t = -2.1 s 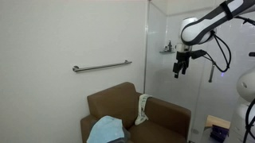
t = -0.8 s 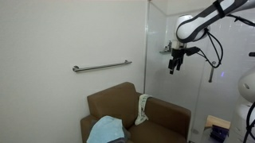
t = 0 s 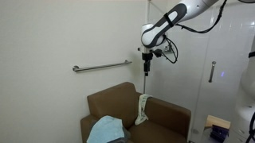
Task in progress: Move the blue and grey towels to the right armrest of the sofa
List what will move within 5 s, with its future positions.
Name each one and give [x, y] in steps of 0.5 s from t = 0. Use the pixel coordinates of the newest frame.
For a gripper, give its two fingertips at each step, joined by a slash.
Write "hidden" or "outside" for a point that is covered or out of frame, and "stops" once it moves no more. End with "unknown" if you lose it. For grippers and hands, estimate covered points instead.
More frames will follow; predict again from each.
gripper: [149, 71]/[147, 76] [145, 76]/[143, 81] [130, 94]/[131, 101] [118, 96]/[121, 104] [107, 105]/[113, 112] [105, 112]/[114, 116] [106, 112]/[115, 115] [104, 117]/[113, 120] [104, 119]/[109, 121] [107, 120]/[108, 120] [109, 116]/[110, 116]

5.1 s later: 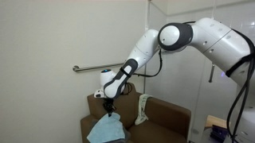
light blue towel: [106, 130] [110, 122] [119, 109] [128, 100] [138, 97] [148, 95] [157, 93] [162, 90] [164, 90] [161, 95] [160, 97]
gripper: [110, 115]/[110, 116] [115, 107]/[116, 108] [123, 96]/[123, 96] [131, 87]/[131, 87] [142, 85]/[142, 85] [152, 83]/[152, 83] [161, 83]/[161, 84] [168, 79]/[169, 79] [166, 81]/[166, 81] [163, 86]/[163, 86] [162, 89]/[162, 89]

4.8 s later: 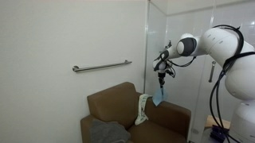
gripper: [162, 88]/[162, 88] [161, 90]/[162, 91] [160, 89]/[162, 91] [160, 88]/[163, 90] [160, 88]/[163, 90] [159, 88]/[164, 90] [159, 89]/[164, 91] [145, 98]/[151, 99] [128, 111]/[136, 110] [114, 114]/[124, 111] [107, 114]/[117, 112]

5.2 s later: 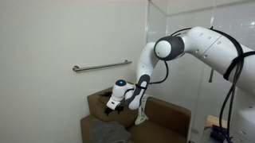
grey towel: [109, 132] [109, 132] [109, 134] [109, 135] [110, 135] [110, 134] [109, 129] [108, 122] [114, 114] [114, 107] [113, 103]
gripper: [108, 115]/[118, 113] [111, 115]/[120, 115] [108, 121]/[118, 120] [104, 134]/[114, 130] [107, 134]/[113, 130] [111, 128]/[112, 127] [106, 118]/[106, 118] [109, 106]/[109, 106] [115, 99]/[115, 99] [117, 93]/[118, 93] [115, 89]/[115, 89]

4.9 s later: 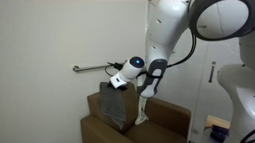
grey towel: [113, 103] [112, 105] [118, 95] [139, 84] [158, 76] [166, 73] [168, 74] [166, 77] [164, 82] [167, 87] [169, 91]
gripper: [115, 90]/[115, 90] [114, 91]/[114, 91] [121, 83]/[121, 83] [143, 73]/[143, 73] [163, 67]/[163, 67] [172, 64]/[172, 65] [171, 65]/[171, 65] [169, 68]/[169, 68] [166, 73]/[166, 74] [168, 79]/[168, 79] [173, 84]/[173, 84]

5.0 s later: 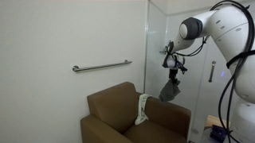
grey towel: [169, 91] [167, 95] [165, 96] [165, 97] [166, 97] [166, 98] [164, 98] [163, 99] [163, 100] [163, 105] [163, 106]
gripper: [173, 84]/[173, 84] [170, 87]/[170, 87] [167, 89]/[167, 89] [167, 90]/[168, 90] [168, 90]/[168, 90] [167, 90]/[168, 90] [162, 91]/[163, 91] [165, 91]/[165, 91] [164, 91]/[165, 91] [162, 90]/[166, 92] [160, 90]/[166, 92]

